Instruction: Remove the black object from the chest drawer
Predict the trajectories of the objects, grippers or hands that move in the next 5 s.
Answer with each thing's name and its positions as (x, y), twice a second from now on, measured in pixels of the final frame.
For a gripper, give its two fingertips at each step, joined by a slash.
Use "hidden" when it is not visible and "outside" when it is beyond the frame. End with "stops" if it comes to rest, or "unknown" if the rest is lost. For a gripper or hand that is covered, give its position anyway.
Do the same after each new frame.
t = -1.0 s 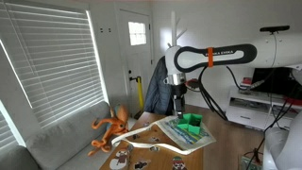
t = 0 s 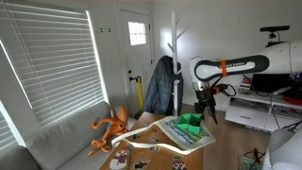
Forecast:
small black object: (195, 123) (195, 123) (195, 123) (195, 123) (195, 123) (195, 123) (195, 121) (194, 118) (193, 111) (187, 110) hidden
gripper: (213, 114)/(204, 119) (215, 115)/(204, 119) (207, 116)/(193, 117) (206, 116)/(192, 116) (204, 120)/(190, 119) (203, 124)/(189, 123) (200, 126)/(192, 126) (199, 125)/(192, 124) (196, 116)/(190, 116) (188, 117)/(182, 118) (184, 126)/(178, 130)

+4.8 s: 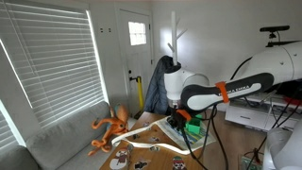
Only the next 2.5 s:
gripper: (184, 126)/(178, 129) (182, 128)/(177, 132) (170, 147)/(165, 154) (164, 159)/(159, 167) outside (148, 156)/(135, 168)

